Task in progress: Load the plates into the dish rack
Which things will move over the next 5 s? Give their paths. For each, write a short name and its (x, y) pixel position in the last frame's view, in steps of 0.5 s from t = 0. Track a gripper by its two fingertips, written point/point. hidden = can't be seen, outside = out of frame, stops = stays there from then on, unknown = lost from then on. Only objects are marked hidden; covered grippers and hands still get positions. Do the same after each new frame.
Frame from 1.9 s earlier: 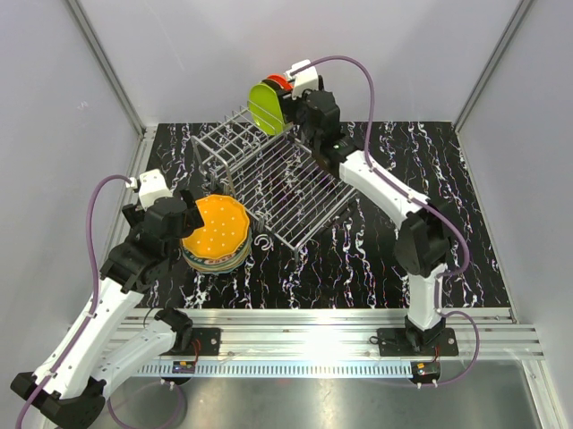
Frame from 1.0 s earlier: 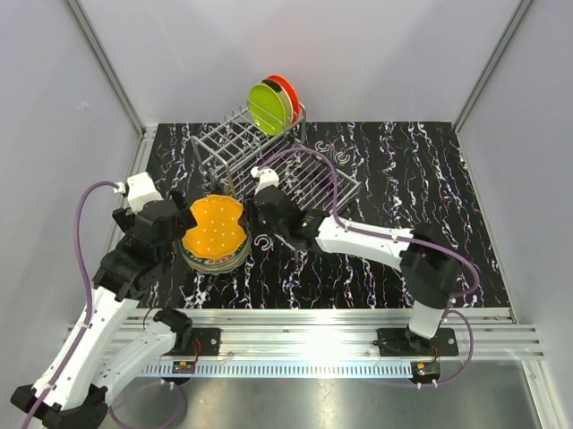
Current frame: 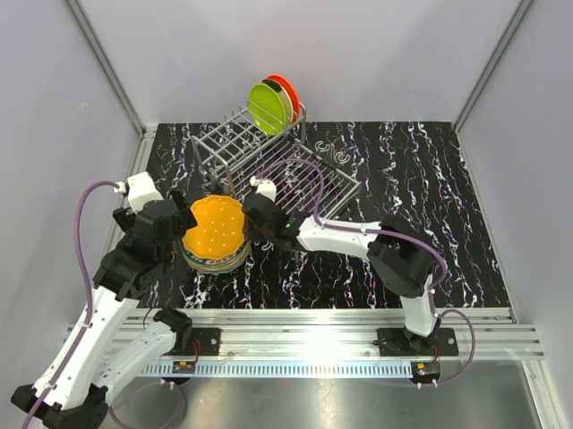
orange polka-dot plate: (216, 227) (216, 231) (220, 231) (234, 229) (250, 229) (256, 228) (259, 229) (261, 230) (260, 231) stops
robot's left gripper: (146, 221)/(182, 207) (146, 221)/(182, 207) (149, 220)/(185, 207) (155, 219)/(190, 207) (166, 217)/(201, 209) (183, 218)/(217, 214) (200, 232)/(232, 224) (217, 243)/(237, 235) (227, 239)/(236, 235) stops
robot's right gripper: (245, 230)/(250, 230) (249, 225)/(249, 225) (251, 222)/(251, 222) (262, 211)/(262, 211) (277, 211)/(277, 211) (288, 213)/(288, 213) (290, 215)/(290, 215) (292, 217)/(292, 217) (290, 218)/(290, 218) (283, 218)/(291, 218) (277, 217)/(296, 218)

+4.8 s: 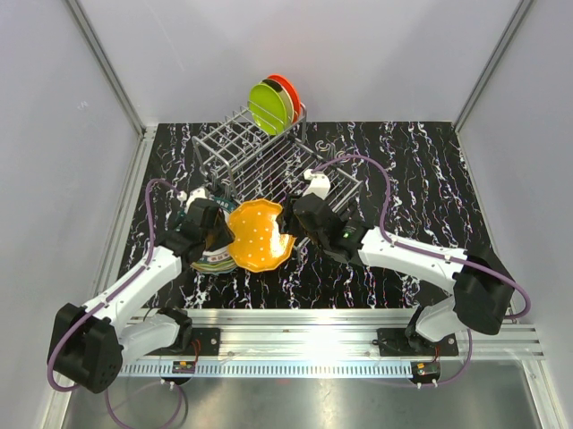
orange polka-dot plate: (261, 235) (262, 236) (262, 236) (259, 237) (256, 237) (258, 232) (260, 222) (274, 194) (304, 155) (305, 137) (302, 127)
robot's left gripper: (226, 238)/(233, 235) (226, 238)/(233, 234) (227, 237)/(233, 234) (224, 239)/(231, 236) (217, 244)/(234, 236) (203, 227)/(231, 216) (170, 216)/(205, 208) stops
robot's right gripper: (278, 218)/(294, 218) (287, 217)/(305, 219) (275, 224)/(289, 224) (277, 226)/(283, 227) (277, 226)/(281, 226) (280, 224)/(284, 225) (281, 209)/(286, 210) (301, 181)/(306, 182) (326, 142)/(332, 142) (323, 121)/(329, 119) (318, 105)/(323, 103)

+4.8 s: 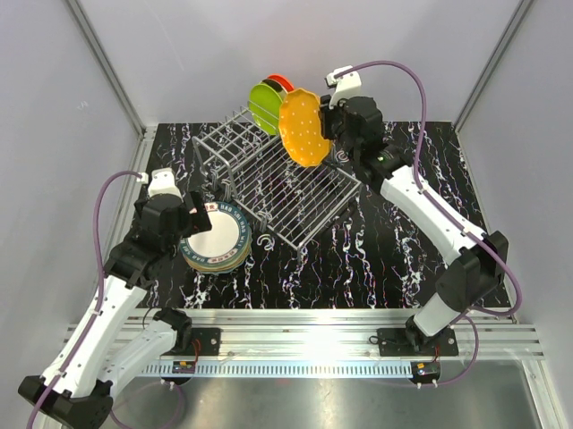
orange polka-dot plate: (305, 128) (301, 131) (302, 129) (304, 125) (300, 123) (291, 120) (282, 111) (273, 106) (267, 102) (263, 99) (261, 97)
metal wire dish rack: (272, 178) (272, 178) (272, 178) (272, 178) (272, 178) (270, 177) (269, 176) (269, 175) (268, 173) (266, 170) (264, 168)
robot's right gripper: (321, 112)/(327, 110) (313, 105)/(318, 103) (310, 101)/(315, 99) (312, 99)/(316, 96) (306, 95)/(310, 92) (292, 91)/(295, 88) (284, 80)/(287, 77) (272, 79)/(275, 76) (264, 76)/(267, 72) (262, 74)/(266, 71) (261, 71)/(264, 69)

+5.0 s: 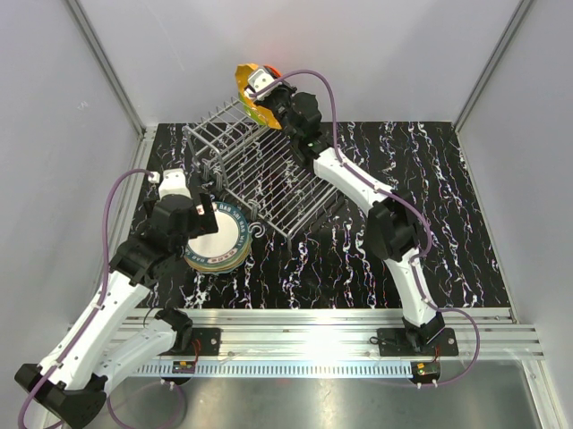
orange polka-dot plate: (261, 97) (258, 94) (256, 93) (255, 93) (251, 92) (246, 91) (246, 91) (246, 91) (246, 91) (246, 91) (252, 96)
robot's left gripper: (174, 217)/(210, 213) (175, 217)/(210, 213) (175, 217)/(210, 213) (175, 217)/(210, 213) (175, 217)/(211, 213) (176, 217)/(211, 213) (172, 217)/(208, 212) (161, 218)/(196, 209) (158, 219)/(193, 209) stops
robot's right gripper: (261, 71)/(264, 69) (260, 69)/(264, 67) (260, 69)/(264, 67) (256, 71)/(265, 65) (249, 57)/(264, 47) (247, 63)/(262, 52) (273, 97)/(287, 91) (284, 179)/(294, 175) (286, 196)/(296, 191) (291, 206)/(301, 201) (299, 213)/(308, 207)

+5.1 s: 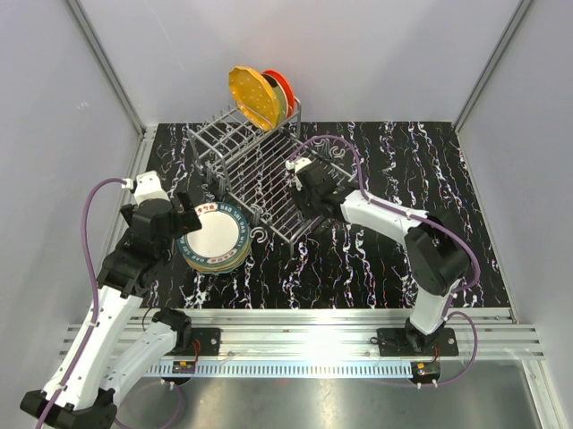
metal wire dish rack: (267, 173) (274, 179) stops
robot's right gripper: (301, 214)/(311, 210) (308, 222)/(318, 217) (305, 213)/(317, 207) (276, 210)/(285, 206) (250, 234)/(262, 232) (238, 229)/(251, 228) (238, 229)/(252, 229) (239, 231)/(248, 232) (243, 231)/(247, 232) (246, 231)/(248, 232) (247, 228)/(249, 228)

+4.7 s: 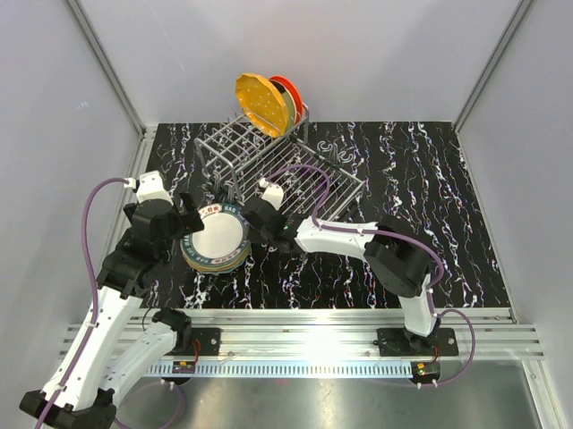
white plate with teal lettered rim: (217, 233) (218, 232) (224, 235) (221, 237) (218, 235) (216, 233) (216, 233) (222, 233) (226, 234) (227, 229) (228, 223)
robot's right gripper: (248, 231)/(250, 232) (248, 227)/(249, 227) (253, 226)/(253, 226) (251, 228)/(251, 228) (249, 236)/(253, 237) (245, 234)/(252, 237) (245, 237)/(248, 238) (252, 233)/(253, 233) (252, 230)/(253, 230) (255, 226)/(256, 226) (258, 218)/(259, 218)

